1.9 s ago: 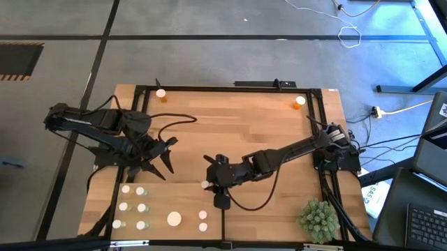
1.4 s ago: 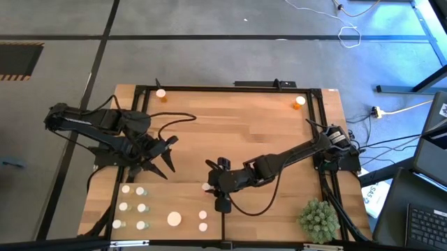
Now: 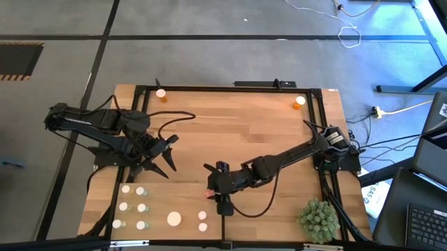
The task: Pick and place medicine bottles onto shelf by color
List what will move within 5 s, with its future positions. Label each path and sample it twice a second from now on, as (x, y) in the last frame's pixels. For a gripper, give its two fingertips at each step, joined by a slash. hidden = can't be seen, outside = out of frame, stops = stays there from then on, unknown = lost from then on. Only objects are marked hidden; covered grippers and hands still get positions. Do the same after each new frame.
robot's right gripper: (208, 198)/(208, 188) (211, 200)/(211, 191) (216, 197)/(216, 188) (221, 196)/(221, 187) (225, 182)/(224, 172) (223, 182)/(222, 173) (217, 191)/(216, 182) (217, 199)/(216, 190) stops

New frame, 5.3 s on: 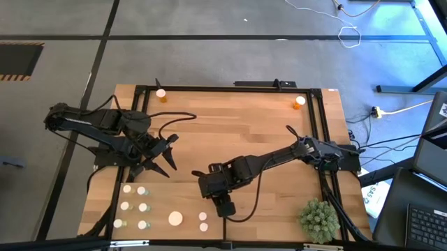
red medicine bottle with white cap: (214, 195) (214, 194) (213, 192) (213, 187) (213, 181) (216, 174) (222, 160) (225, 153) (223, 151) stops
robot's left gripper: (176, 170)/(170, 177) (176, 170)/(170, 177) (176, 170)/(170, 177) (176, 170)/(170, 177) (176, 170)/(170, 177) (180, 166)/(174, 173) (192, 162)/(188, 169) (199, 150)/(197, 157) (208, 155)/(207, 162) (218, 150)/(216, 157) (218, 147)/(216, 154)
robot's right gripper: (215, 201)/(213, 192) (214, 198)/(212, 190) (213, 195)/(212, 190) (215, 191)/(215, 186) (212, 185)/(211, 180) (215, 180)/(215, 174) (227, 167)/(227, 162) (232, 159)/(233, 154) (228, 158)/(229, 154) (225, 159)/(226, 154) (223, 159)/(223, 154)

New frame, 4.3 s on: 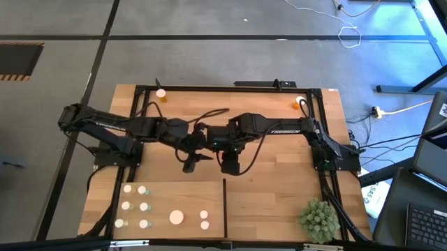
robot's left gripper: (216, 151)/(214, 159) (217, 147)/(215, 154) (220, 150)/(218, 157) (215, 141)/(214, 149) (204, 141)/(203, 149) (210, 144)/(208, 152) (213, 150)/(211, 157) (216, 151)/(214, 157) (215, 146)/(213, 153) stops

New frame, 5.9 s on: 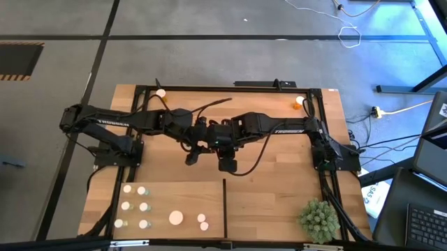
red medicine bottle with white cap: (219, 149) (219, 149) (219, 149) (219, 149) (219, 149) (220, 150) (220, 149) (218, 144) (209, 161) (204, 161) (203, 161)
robot's left gripper: (217, 145)/(216, 152) (218, 146)/(216, 153) (218, 147)/(217, 153) (217, 149)/(217, 153) (217, 149)/(217, 153) (217, 150)/(216, 154) (214, 149)/(214, 152) (213, 143)/(212, 147) (209, 132)/(209, 134) (202, 129)/(202, 129) (189, 125)/(189, 125)
robot's right gripper: (220, 153)/(220, 148) (221, 153)/(221, 148) (220, 153)/(221, 148) (221, 153)/(221, 148) (221, 153)/(221, 147) (222, 155)/(222, 146) (223, 153)/(224, 143) (232, 145)/(233, 134) (236, 138)/(238, 127) (239, 137)/(241, 126) (229, 127)/(229, 118)

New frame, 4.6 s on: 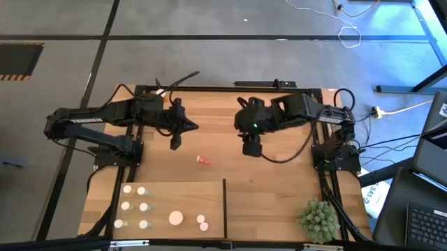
robot's left gripper: (200, 127)/(200, 127) (187, 125)/(187, 125) (186, 123)/(186, 125) (190, 129)/(190, 134) (194, 143)/(193, 148) (194, 146)/(193, 150) (194, 145)/(193, 149) (194, 146)/(191, 155) (200, 152)/(196, 161) (201, 154)/(196, 164) (202, 156)/(198, 166)
robot's right gripper: (239, 135)/(240, 124) (229, 124)/(229, 116) (230, 118)/(231, 111) (231, 120)/(230, 112) (235, 127)/(232, 120) stops

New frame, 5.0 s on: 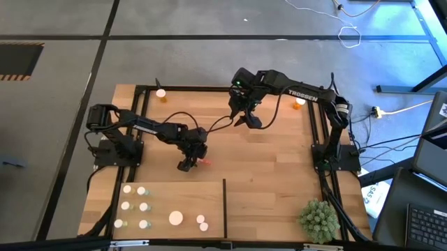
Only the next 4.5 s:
red medicine bottle with white cap: (203, 161) (203, 162) (203, 161) (201, 161) (195, 159) (184, 151) (172, 145) (171, 143) (175, 143) (184, 143)
robot's left gripper: (202, 156)/(198, 166) (202, 156)/(198, 166) (201, 158)/(198, 164) (198, 161)/(197, 164) (193, 158)/(191, 162) (179, 148)/(178, 152) (164, 141)/(163, 145) (165, 140)/(164, 144) (171, 140)/(170, 144) (177, 141)/(176, 145)
robot's right gripper: (234, 127)/(230, 120) (234, 127)/(230, 120) (234, 127)/(230, 120) (234, 127)/(230, 120) (234, 126)/(230, 119) (234, 127)/(230, 120) (233, 126)/(229, 119) (226, 122)/(222, 114) (225, 121)/(221, 113) (236, 125)/(230, 118)

